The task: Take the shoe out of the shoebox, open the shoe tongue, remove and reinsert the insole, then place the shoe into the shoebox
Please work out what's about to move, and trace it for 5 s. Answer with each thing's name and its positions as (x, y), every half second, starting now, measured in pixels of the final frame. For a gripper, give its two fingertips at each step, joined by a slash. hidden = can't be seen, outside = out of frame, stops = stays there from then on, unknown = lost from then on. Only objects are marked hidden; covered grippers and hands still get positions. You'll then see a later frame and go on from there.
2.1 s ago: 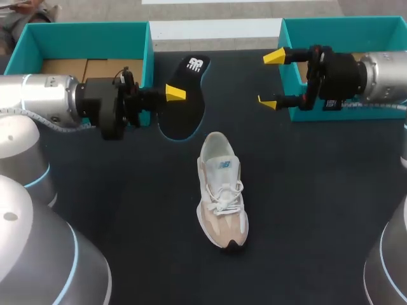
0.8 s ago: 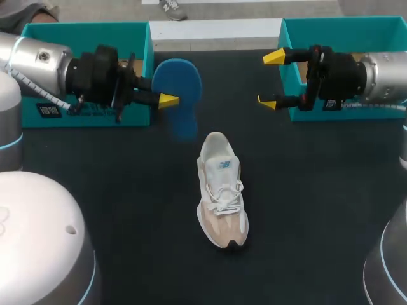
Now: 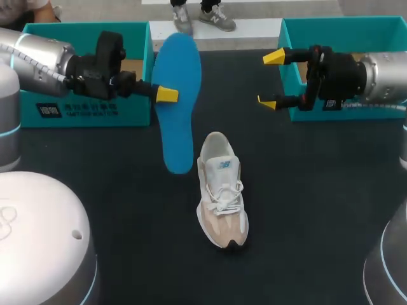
black and blue insole: (177, 100) (180, 104) (185, 107) (192, 107) (195, 107) stops
robot's left gripper: (178, 97)/(177, 98) (178, 97)/(177, 96) (182, 94)/(182, 93) (193, 93)/(192, 91) stops
robot's right gripper: (263, 66)/(258, 100) (263, 66)/(258, 100) (263, 66)/(258, 100) (252, 71)/(253, 103) (225, 66)/(243, 97) (213, 71)/(239, 95) (198, 74)/(234, 86) (180, 86)/(222, 88) (166, 91)/(209, 87) (163, 89)/(207, 82) (162, 89)/(205, 82)

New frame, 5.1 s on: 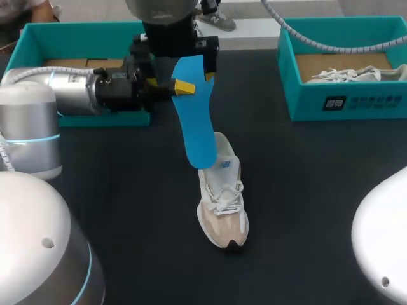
black and blue insole: (195, 108) (195, 108) (195, 108) (195, 108) (195, 108) (195, 108) (195, 108) (195, 108) (192, 93) (189, 79) (186, 69)
robot's left gripper: (194, 93)/(194, 92) (194, 93)/(194, 92) (194, 93)/(194, 92) (194, 93)/(194, 92) (194, 93)/(194, 92) (194, 93)/(194, 92) (194, 93)/(194, 92) (194, 93)/(194, 92) (192, 78)/(191, 77) (191, 78)/(191, 78) (188, 76)/(187, 78)
robot's right gripper: (160, 86)/(204, 82) (180, 77)/(224, 82) (214, 76)/(254, 86) (225, 78)/(257, 94) (231, 80)/(253, 101) (235, 82)/(247, 105) (241, 84)/(248, 108) stops

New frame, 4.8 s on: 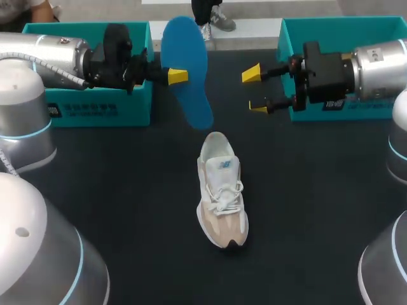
black and blue insole: (187, 70) (186, 74) (186, 83) (187, 86) (188, 86) (190, 86) (197, 85) (207, 85) (218, 84) (223, 83) (225, 80)
robot's left gripper: (188, 76)/(187, 77) (187, 78)/(187, 81) (187, 89)/(187, 91) (186, 85)/(186, 87) (187, 85)/(187, 87) (187, 91)/(187, 92) (201, 93)/(201, 95) (218, 90)/(218, 92) (223, 90)/(223, 91) stops
robot's right gripper: (242, 83)/(249, 107) (242, 83)/(249, 107) (242, 83)/(249, 107) (242, 83)/(249, 107) (242, 83)/(249, 107) (242, 83)/(249, 107) (231, 88)/(235, 111) (219, 97)/(221, 109) (215, 98)/(217, 106) (215, 100)/(216, 105) (215, 101)/(215, 102)

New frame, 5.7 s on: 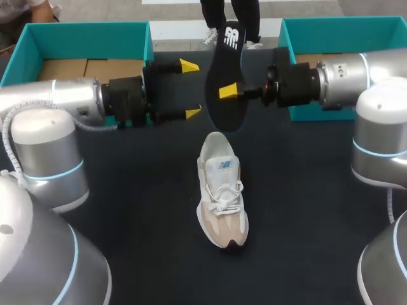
black and blue insole: (227, 78) (229, 66) (230, 67) (235, 67) (232, 78) (230, 84) (225, 95) (222, 99) (221, 106) (221, 118) (220, 130)
robot's left gripper: (197, 73)/(200, 108) (181, 95)/(182, 133) (180, 94)/(181, 132) (176, 117)/(174, 152) (181, 140)/(176, 173) (192, 144)/(186, 176) (199, 138)/(191, 168) (202, 138)/(195, 168) stops
robot's right gripper: (219, 98)/(219, 98) (220, 93)/(220, 94) (220, 94)/(220, 94) (227, 98)/(227, 97) (223, 109)/(223, 109) (223, 111)/(223, 110) (216, 122)/(216, 121) (213, 125)/(213, 124) (212, 133)/(212, 133) (214, 143)/(214, 143) (214, 155)/(214, 154)

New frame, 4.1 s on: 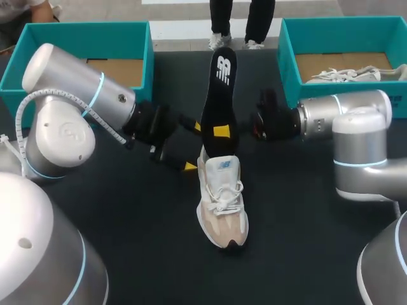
black and blue insole: (221, 109) (221, 122) (219, 133) (219, 136) (220, 135) (221, 142) (223, 151) (223, 149) (223, 149) (223, 159) (223, 166)
robot's right gripper: (213, 133)/(213, 133) (215, 145)/(215, 145) (213, 158)/(213, 158) (214, 158)/(214, 155) (213, 150)/(213, 146) (216, 154)/(216, 153) (218, 166)/(218, 166) (216, 159)/(216, 158) (217, 149)/(217, 147) (218, 159)/(218, 159) (217, 164)/(216, 163)

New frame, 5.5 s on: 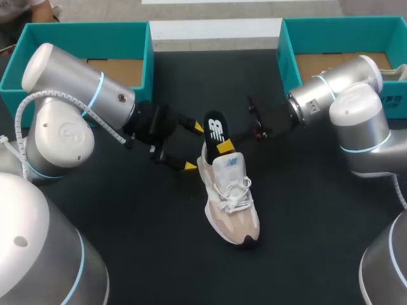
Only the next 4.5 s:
black and blue insole: (223, 165) (224, 172) (225, 180) (225, 179) (228, 189) stops
robot's left gripper: (201, 138)/(195, 169) (201, 138)/(195, 169) (201, 138)/(195, 169) (201, 138)/(195, 169) (201, 138)/(195, 169) (201, 138)/(195, 169) (201, 138)/(195, 169) (201, 138)/(195, 169) (202, 139)/(194, 170) (179, 121)/(167, 152)
robot's right gripper: (218, 153)/(218, 152) (221, 162)/(221, 162) (220, 167)/(220, 166) (218, 152)/(218, 151) (219, 164)/(219, 164) (216, 159)/(216, 158) (215, 151)/(215, 148) (218, 125)/(219, 121) (224, 122)/(224, 122) (222, 122)/(222, 122)

